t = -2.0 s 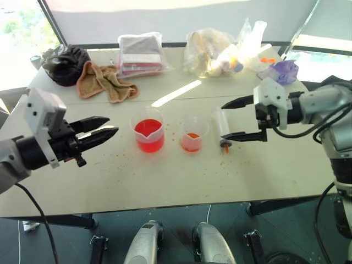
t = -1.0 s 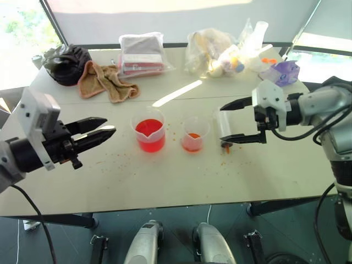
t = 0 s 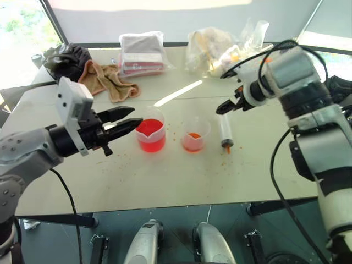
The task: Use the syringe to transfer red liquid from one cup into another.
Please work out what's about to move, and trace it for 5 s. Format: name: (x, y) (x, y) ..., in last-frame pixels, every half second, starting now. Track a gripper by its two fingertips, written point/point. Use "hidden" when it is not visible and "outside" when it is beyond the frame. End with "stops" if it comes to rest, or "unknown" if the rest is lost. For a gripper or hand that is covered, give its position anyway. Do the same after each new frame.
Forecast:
clear plastic syringe with orange tip: (224, 129) (224, 129) (209, 115) (178, 82) (146, 48) (135, 75) (132, 92) (131, 102) (132, 104) (131, 108) (132, 111)
left gripper: (143, 119)/(135, 109) (145, 119)/(136, 109) (137, 113)/(129, 103) (120, 98)/(112, 89) (103, 83)/(96, 75) (112, 86)/(105, 77) (126, 87)/(119, 78) (131, 89)/(123, 79) (119, 92)/(112, 83) (126, 96)/(119, 87) (134, 91)/(130, 87)
right gripper: (217, 112)/(229, 106) (212, 123)/(230, 118) (200, 114)/(213, 108) (168, 82)/(182, 75) (136, 51)/(151, 42) (127, 81)/(140, 70) (124, 98)/(137, 87) (124, 109)/(136, 97) (127, 110)/(138, 100) (124, 114)/(136, 103) (125, 118)/(137, 107)

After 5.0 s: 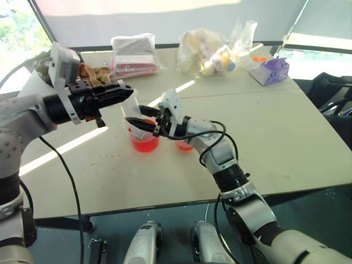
clear plastic syringe with orange tip: (132, 111) (133, 108) (134, 105) (135, 107) (134, 106) (132, 97) (145, 70) (180, 69) (190, 86) (191, 90) (192, 92)
left gripper: (134, 91)/(130, 87) (136, 86)/(132, 83) (137, 79)/(132, 77) (136, 78)/(131, 75) (135, 79)/(130, 74) (120, 74)/(111, 65) (109, 81)/(99, 72) (131, 76)/(122, 67) (173, 58)/(166, 48) (190, 53)/(186, 43) (200, 60)/(198, 52)
right gripper: (125, 118)/(137, 107) (126, 116)/(139, 104) (127, 113)/(140, 102) (128, 115)/(141, 105) (128, 116)/(140, 106) (127, 108)/(140, 97) (139, 82)/(153, 71) (172, 80)/(186, 71) (183, 95)/(197, 87) (182, 99)/(196, 92) (183, 100)/(197, 93)

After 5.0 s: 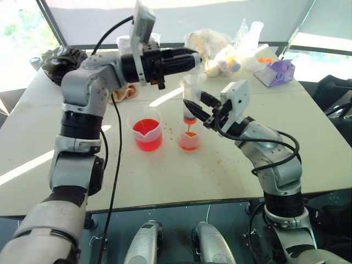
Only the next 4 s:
clear plastic syringe with orange tip: (192, 92) (191, 98) (190, 103) (190, 106) (198, 98) (209, 110) (220, 122) (225, 131) (223, 131)
left gripper: (200, 60)/(198, 52) (199, 69)/(196, 62) (196, 76)/(193, 70) (194, 81)/(191, 75) (200, 84)/(191, 73) (180, 97)/(172, 85) (161, 109)/(152, 98) (147, 119)/(138, 106) (144, 122)/(135, 109)
right gripper: (183, 100)/(197, 93) (182, 104)/(196, 97) (181, 107)/(195, 100) (182, 111)/(195, 102) (189, 101)/(203, 94) (200, 111)/(213, 104) (212, 121)/(224, 114) (215, 127)/(228, 120) (210, 122)/(229, 116)

